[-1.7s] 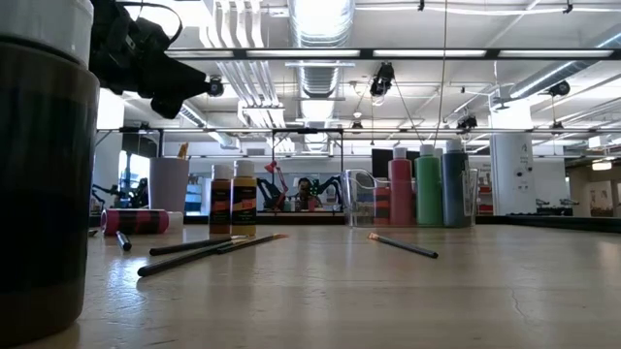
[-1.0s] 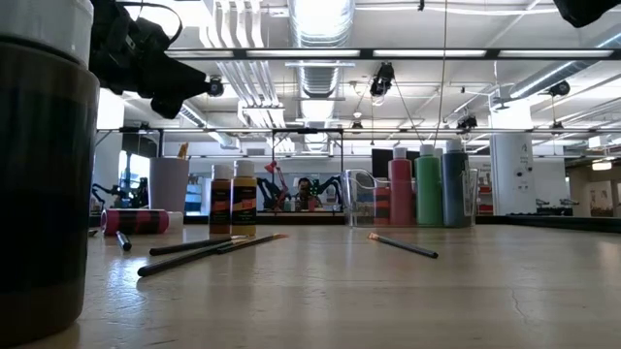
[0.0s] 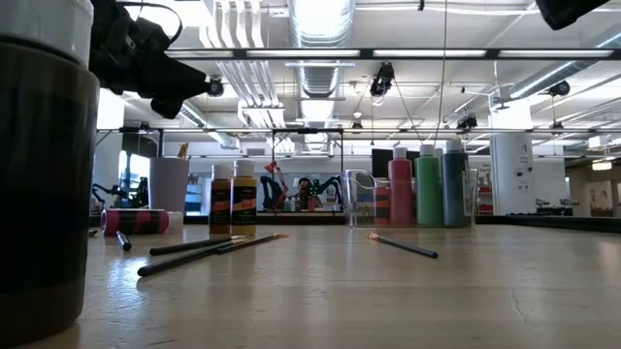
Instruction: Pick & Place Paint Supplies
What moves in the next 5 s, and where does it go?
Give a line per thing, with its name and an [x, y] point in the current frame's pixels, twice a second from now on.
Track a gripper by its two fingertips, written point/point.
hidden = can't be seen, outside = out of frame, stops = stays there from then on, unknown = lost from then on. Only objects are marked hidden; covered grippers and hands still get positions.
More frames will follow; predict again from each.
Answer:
small dark paint bottle with white cap: hidden hidden [420, 127] [413, 139] [402, 160] [400, 177] [406, 193] [408, 199] stops
robot's right gripper: outside [520, 118]/[522, 120] [438, 101]/[443, 102] [418, 113]/[424, 113] [396, 130]/[403, 130] [401, 166]/[407, 164] [406, 179]/[413, 176] stops

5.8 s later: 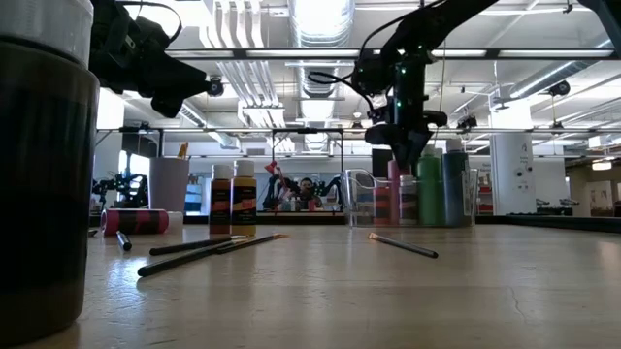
black paintbrush: [403, 245] [403, 245] [403, 245] [403, 245] [403, 245] [403, 245] [403, 245] [403, 245] [402, 245] [401, 245] [380, 206]
robot's right gripper: [402, 167]/[411, 163] [383, 133]/[392, 130] [349, 55]/[353, 56] [358, 72]/[365, 72] [358, 158]/[374, 158] [367, 198]/[385, 201] [361, 217]/[376, 221] [361, 230]/[374, 232] [362, 232]/[370, 233] [367, 233]/[370, 234] [347, 203]/[347, 203]

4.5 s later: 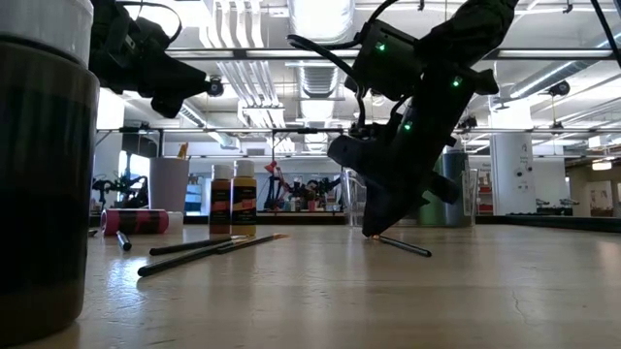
black paintbrush: [401, 245] [380, 206] [360, 166] [313, 93] [282, 48] [278, 43] [273, 39] [272, 37] [273, 39] [264, 28] [260, 30]
robot's left gripper: [210, 84]/[205, 74] [210, 84]/[205, 74] [209, 83]/[205, 73] [212, 67]/[205, 56] [220, 31]/[208, 19] [237, 34]/[228, 23] [261, 13]/outside outside outside outside outside
robot's right gripper: [367, 233]/[370, 234] [347, 203]/[347, 203] [308, 127]/[308, 127] [279, 45]/[279, 45] outside outside outside outside stops

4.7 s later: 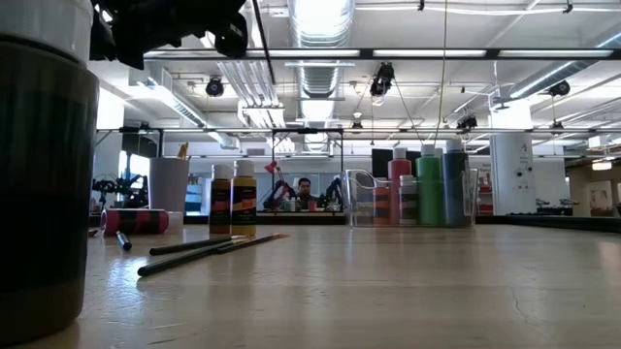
black paintbrush: [259, 23] [261, 35] [252, 53] [216, 79] [188, 90] [182, 111] [177, 133] [173, 157] [173, 177] [172, 184] [171, 184]
robot's left gripper: outside outside [250, 10]/[250, 9] [220, 52]/[221, 52] [190, 59]/[191, 59] [177, 85]/[177, 85] [177, 110]/[178, 110] [176, 128]/[176, 128] [174, 139]/[175, 139] [175, 148]/[176, 148] [173, 148]/[179, 148]
robot's right gripper: outside outside [337, 57]/[349, 56] [376, 101]/[393, 95] [371, 105]/[382, 107] [374, 96]/[381, 100] [375, 97]/[380, 100] [376, 98]/[380, 100] [375, 98]/[381, 101] stops

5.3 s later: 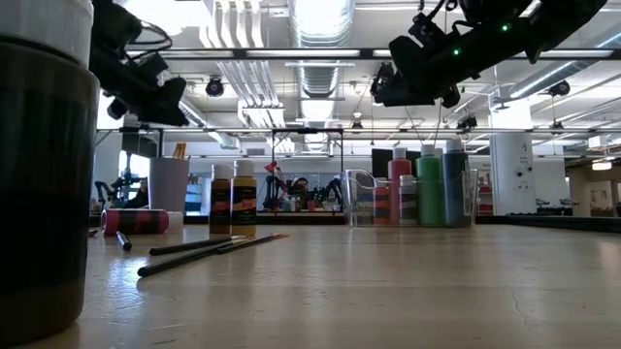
robot's left gripper: [179, 125]/[186, 124] [200, 50]/[202, 43] [203, 15]/[198, 4] [169, 4]/outside [113, 4]/outside outside [135, 47]/[127, 39] [163, 92]/[161, 89] [184, 119]/[184, 117] [200, 141]/[199, 140] [198, 161]/[196, 161]
robot's right gripper: [375, 100]/[383, 103] [377, 101]/[381, 103] [377, 101]/[381, 103] [376, 101]/[383, 104] [375, 103]/[385, 107] [375, 104]/[386, 108] [375, 103]/[385, 107] [375, 102]/[385, 106] [374, 103]/[386, 108] [372, 102]/[385, 109] [369, 112]/[384, 118]

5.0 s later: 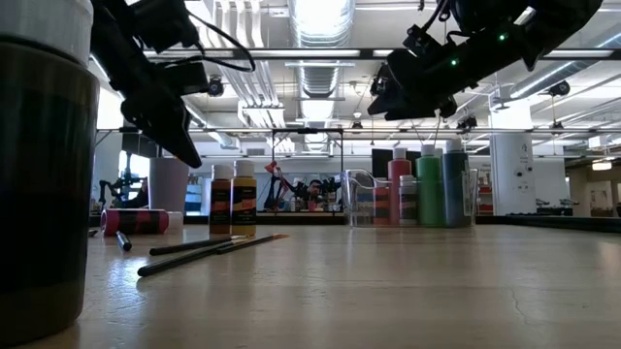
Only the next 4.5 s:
magenta paint bottle with black label: [141, 222] [141, 222] [141, 222] [141, 222] [141, 222] [141, 222] [141, 222] [140, 204] [197, 114] [245, 47]
robot's left gripper: [198, 161]/[196, 161] [193, 184]/[190, 186] [191, 201]/[187, 205] [136, 181]/[136, 182] [114, 195]/[116, 195] [116, 211]/[119, 213] [110, 226]/[111, 230] [114, 208]/[114, 212] [168, 146]/[171, 143] [249, 49]/[245, 38]
robot's right gripper: [369, 112]/[384, 118] [368, 111]/[384, 117] [369, 112]/[384, 117] [370, 113]/[384, 118] [369, 114]/[386, 120] [369, 114]/[386, 121] [371, 116]/[386, 121] [372, 116]/[385, 121] [356, 85]/[365, 96] [344, 8]/[346, 28]

